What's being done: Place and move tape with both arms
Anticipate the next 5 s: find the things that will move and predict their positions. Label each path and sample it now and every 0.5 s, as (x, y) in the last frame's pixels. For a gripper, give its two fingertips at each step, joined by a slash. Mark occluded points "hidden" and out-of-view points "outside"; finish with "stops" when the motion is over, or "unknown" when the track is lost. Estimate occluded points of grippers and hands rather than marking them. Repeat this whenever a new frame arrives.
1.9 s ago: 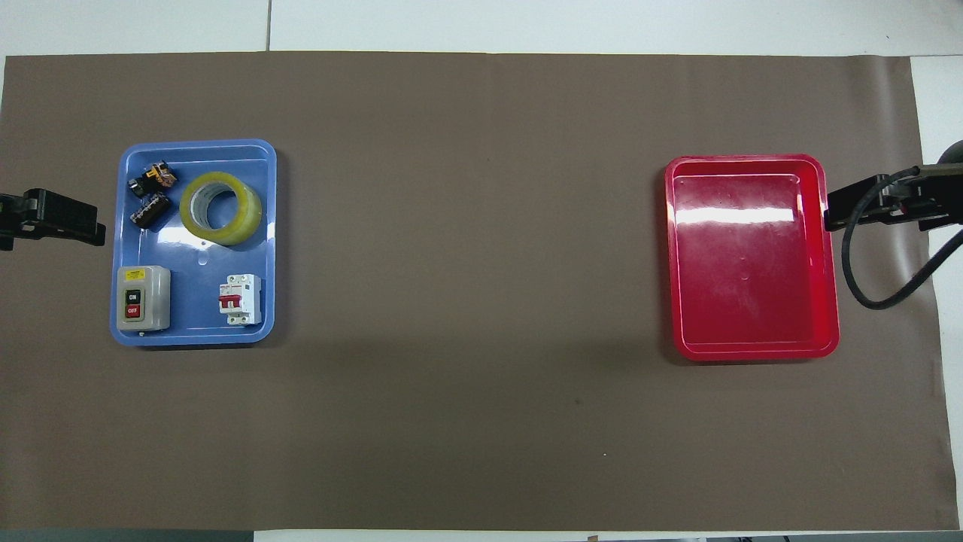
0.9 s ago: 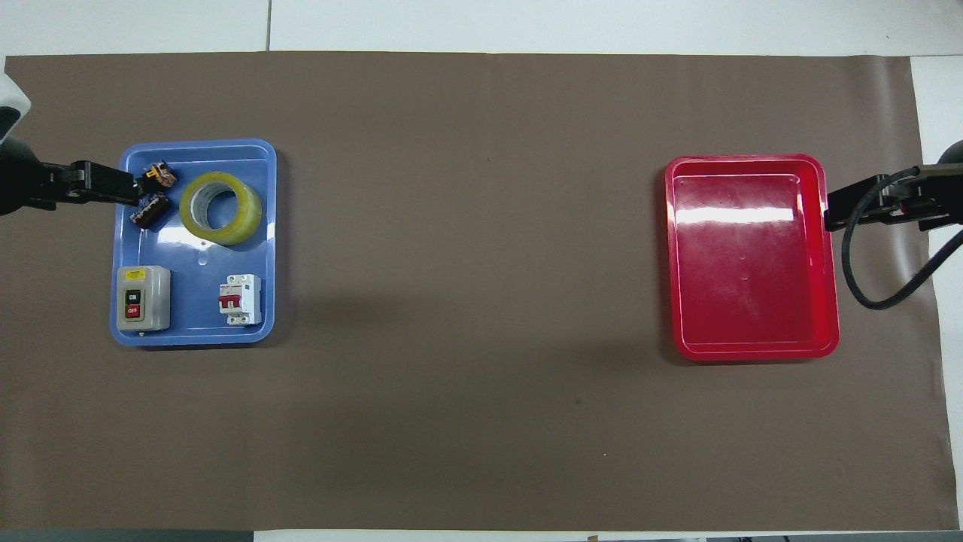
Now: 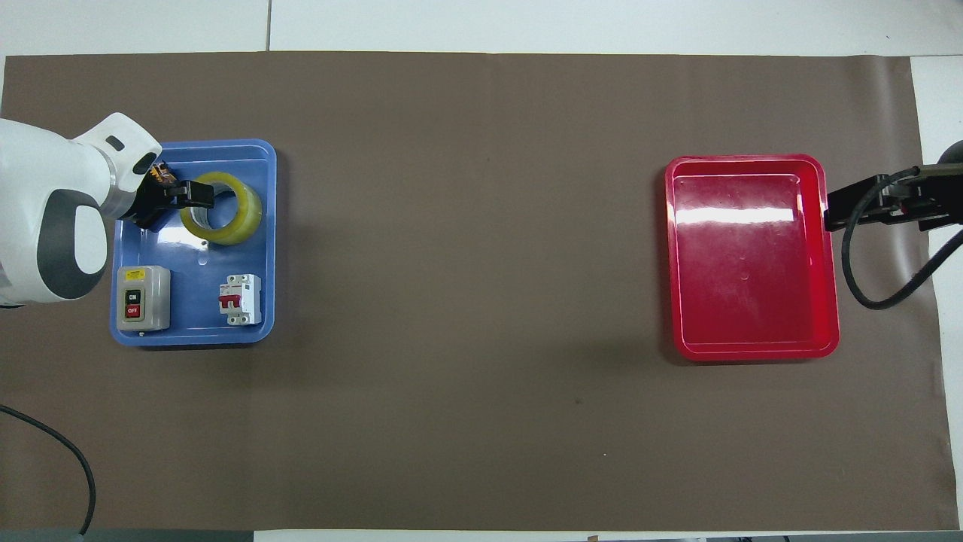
yellow tape roll: (221, 208) (221, 208) (220, 207) (215, 197) (364, 229) (461, 257) (486, 265) stops
robot's left gripper: (201, 197)/(145, 202) (216, 207)/(164, 212) (195, 203)/(180, 205) (175, 193)/(162, 195) (341, 220)/(328, 223) (452, 265)/(441, 268) (468, 258)/(439, 265) (426, 231)/(368, 244) (296, 220)/(229, 229) (132, 213)/(50, 217) (91, 216)/(3, 223)
robot's right gripper: (923, 219)/(833, 220) (923, 219)/(833, 220) (923, 219)/(833, 220) (923, 219)/(833, 220) (923, 219)/(833, 220) (923, 219)/(833, 220) (923, 219)/(833, 220) (904, 219)/(817, 221) (799, 196)/(719, 206) (596, 204)/(529, 213) (559, 231)/(502, 242)

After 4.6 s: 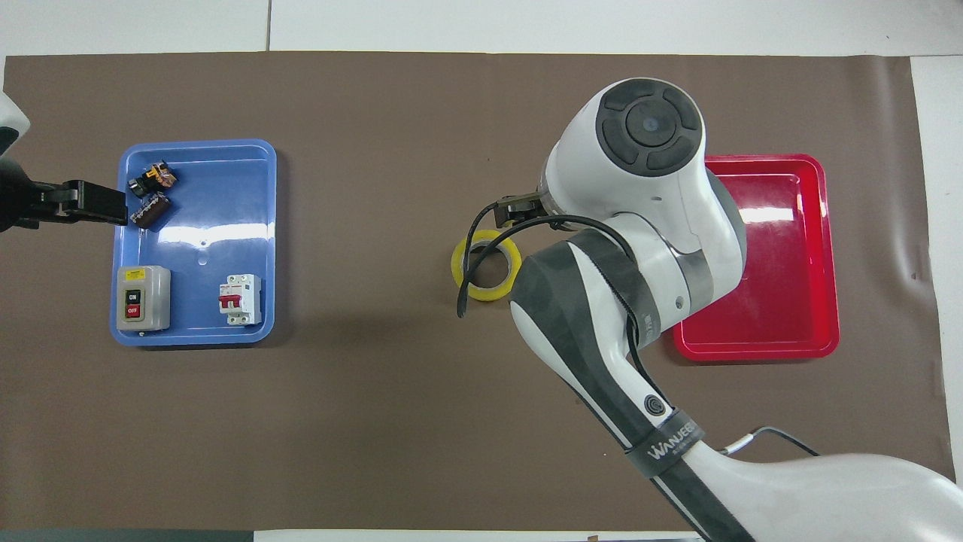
yellow tape roll: (486, 265) (486, 265) (486, 265) (486, 265) (488, 271) (531, 250) (630, 208) (736, 216) (747, 244) (747, 253) (745, 257)
robot's left gripper: (118, 212)/(32, 216) (84, 219)/outside (78, 226)/outside (80, 232)/outside stops
robot's right gripper: (585, 208)/(521, 217) (549, 237)/(494, 248) (542, 246)/(490, 260) (535, 261)/(488, 275) (518, 266)/(505, 270) (546, 243)/(533, 246) (672, 196)/(658, 200) (768, 199)/(756, 206) (775, 227)/(765, 234) (769, 237)/(758, 243) (774, 238)/(762, 245)

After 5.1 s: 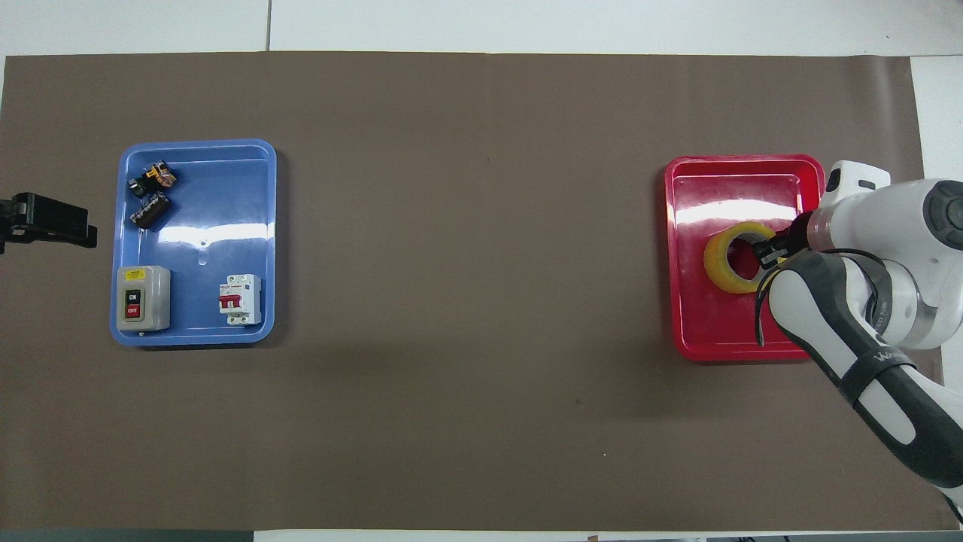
robot's right gripper: (776, 237)/(760, 247) (802, 216)/(750, 235) (780, 211)/(715, 216) (856, 202)/(778, 198) (949, 227)/(860, 212) (925, 231)/(833, 223) (923, 230)/(830, 225) (925, 229)/(831, 225) stops

